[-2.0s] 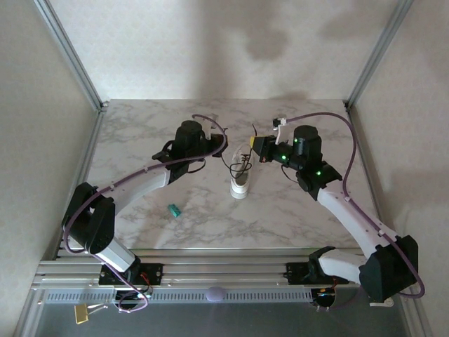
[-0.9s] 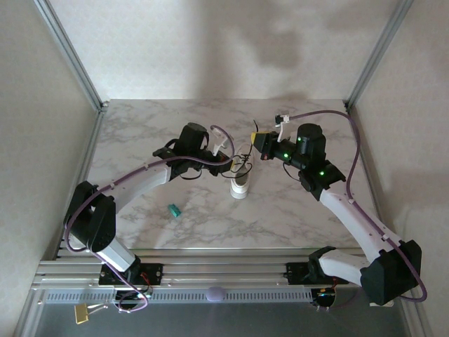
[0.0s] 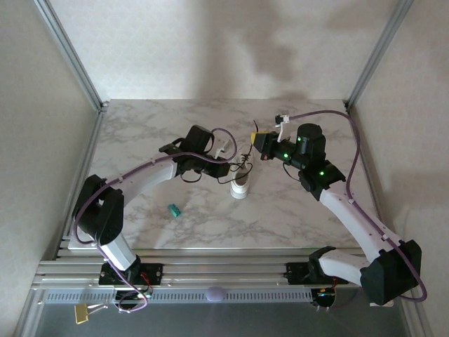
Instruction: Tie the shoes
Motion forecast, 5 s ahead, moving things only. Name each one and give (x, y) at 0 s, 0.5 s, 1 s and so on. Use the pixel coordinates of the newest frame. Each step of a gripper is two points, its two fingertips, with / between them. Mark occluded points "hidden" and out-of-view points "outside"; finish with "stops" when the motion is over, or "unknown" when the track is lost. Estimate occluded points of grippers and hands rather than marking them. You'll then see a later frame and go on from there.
robot's left gripper: (229, 170)/(229, 170) (231, 168)/(231, 169) (231, 171)/(231, 172) (226, 169)/(226, 169) (226, 171)/(233, 172) (217, 166)/(233, 167) (206, 170)/(212, 166) (219, 170)/(225, 167) stops
robot's right gripper: (252, 135)/(252, 135) (252, 135)/(252, 135) (252, 135)/(252, 135) (252, 136)/(252, 136) (252, 137)/(252, 137) (254, 143)/(254, 143) (257, 148)/(257, 148) (258, 149)/(258, 149) (259, 152)/(259, 152) stops

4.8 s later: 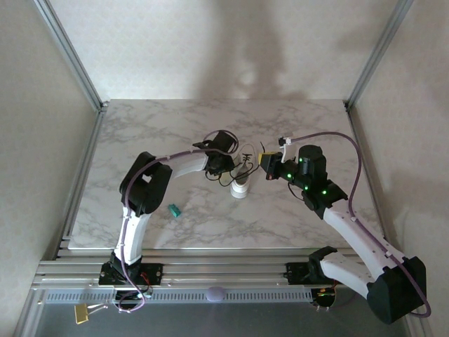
black shoelace: (241, 168) (240, 166) (240, 164) (242, 157) (245, 148) (245, 155) (245, 160) (244, 162) (242, 163) stops
robot's left gripper: (222, 169)/(229, 166) (223, 167)/(224, 167) (201, 150)/(201, 150) (175, 133)/(175, 133) (174, 114)/(174, 114) (159, 129)/(160, 129) (141, 145)/(142, 144) (142, 161)/(143, 161) (173, 154)/(173, 154) (176, 152)/(176, 152) (168, 155)/(168, 155)
robot's right gripper: (260, 156)/(260, 156) (260, 155)/(260, 155) (265, 157)/(265, 157) (287, 160)/(287, 160) (305, 142)/(305, 142) (315, 158)/(315, 158) (331, 174)/(331, 174) (328, 167)/(328, 167) (281, 157)/(281, 157) (253, 157)/(253, 157) (270, 146)/(270, 146)

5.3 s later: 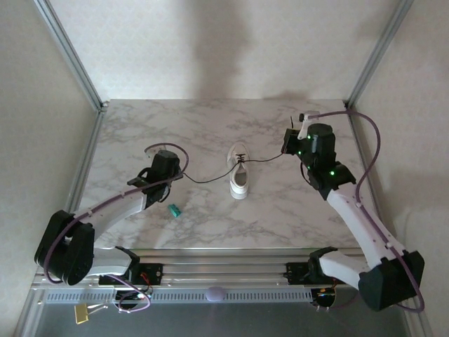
black shoelace: (239, 161) (237, 161) (235, 161) (235, 161) (235, 160) (233, 158) (230, 157) (227, 157) (227, 159) (224, 163) (221, 167)
robot's left gripper: (169, 165)/(171, 164) (176, 157)/(196, 154) (218, 144)/(229, 149) (244, 145)/(251, 149) (246, 141)/(246, 142) (230, 136)/(230, 136) (224, 137)/(224, 137) (217, 139)/(217, 139) (215, 142)/(215, 142) (208, 155)/(208, 155) (192, 162)/(201, 157)
robot's right gripper: (288, 131)/(288, 131) (262, 132)/(262, 132) (245, 137)/(245, 137) (245, 136)/(245, 136) (250, 138)/(257, 138) (255, 159)/(264, 157) (252, 157)/(259, 154) (247, 154)/(254, 152) (249, 155)/(250, 155) (245, 152)/(245, 152) (243, 157)/(243, 157)

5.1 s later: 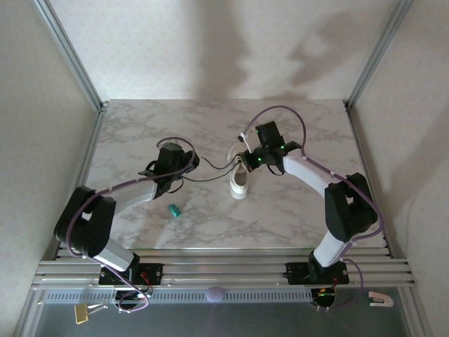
black shoelace: (220, 167) (220, 167) (220, 167) (220, 167) (220, 167) (221, 165) (225, 157) (228, 156) (230, 157) (232, 158) (234, 159)
robot's left gripper: (186, 161)/(195, 156) (159, 169)/(169, 163) (162, 170)/(171, 166) (164, 172)/(173, 168) (168, 169)/(171, 167) (178, 149)/(178, 149) (215, 118)/(215, 118) (256, 130)/(256, 130) (267, 143)/(267, 143) (243, 141)/(253, 142) (218, 148)/(228, 154)
robot's right gripper: (244, 158)/(244, 158) (245, 162)/(245, 162) (244, 162)/(244, 162) (244, 162)/(244, 162) (244, 163)/(244, 163) (242, 162)/(242, 162) (244, 165)/(244, 165) (242, 167)/(242, 167) (240, 167)/(240, 167) (241, 168)/(241, 168) (241, 163)/(241, 163)

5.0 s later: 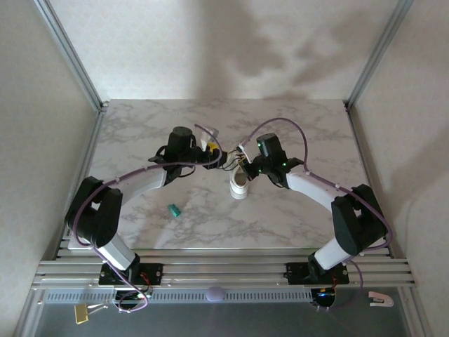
robot's left gripper: (218, 147)/(228, 153) (227, 158)/(234, 169) (236, 156)/(240, 166) (238, 161)/(240, 166) (238, 165)/(239, 165) (238, 158)/(238, 158) stops
robot's right gripper: (241, 163)/(241, 163) (244, 167)/(244, 167) (243, 168)/(243, 168) (243, 168)/(243, 168) (247, 165)/(254, 160) (263, 157)/(270, 154) (264, 160)/(272, 154) (264, 165)/(273, 158) (266, 164)/(272, 158) (267, 162)/(267, 162) (263, 152)/(263, 152)

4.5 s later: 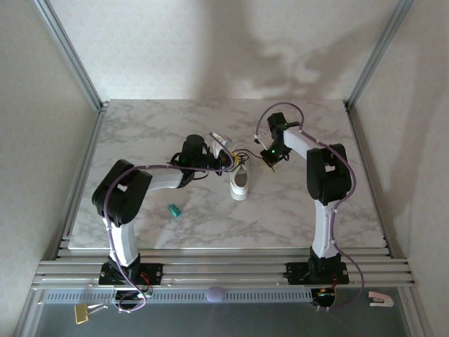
black shoelace: (241, 159) (240, 157) (239, 156) (240, 156) (241, 157) (237, 161) (232, 165) (230, 167) (231, 168) (233, 167) (238, 166)
robot's right gripper: (268, 162)/(268, 162) (263, 149)/(263, 149) (262, 150)/(262, 150) (271, 135)/(271, 135) (284, 154)/(284, 154) (261, 182)/(261, 182) (220, 200)/(220, 200) (204, 196)/(210, 192) (232, 180)/(250, 177) (232, 191)/(256, 187) (261, 181)/(284, 185)

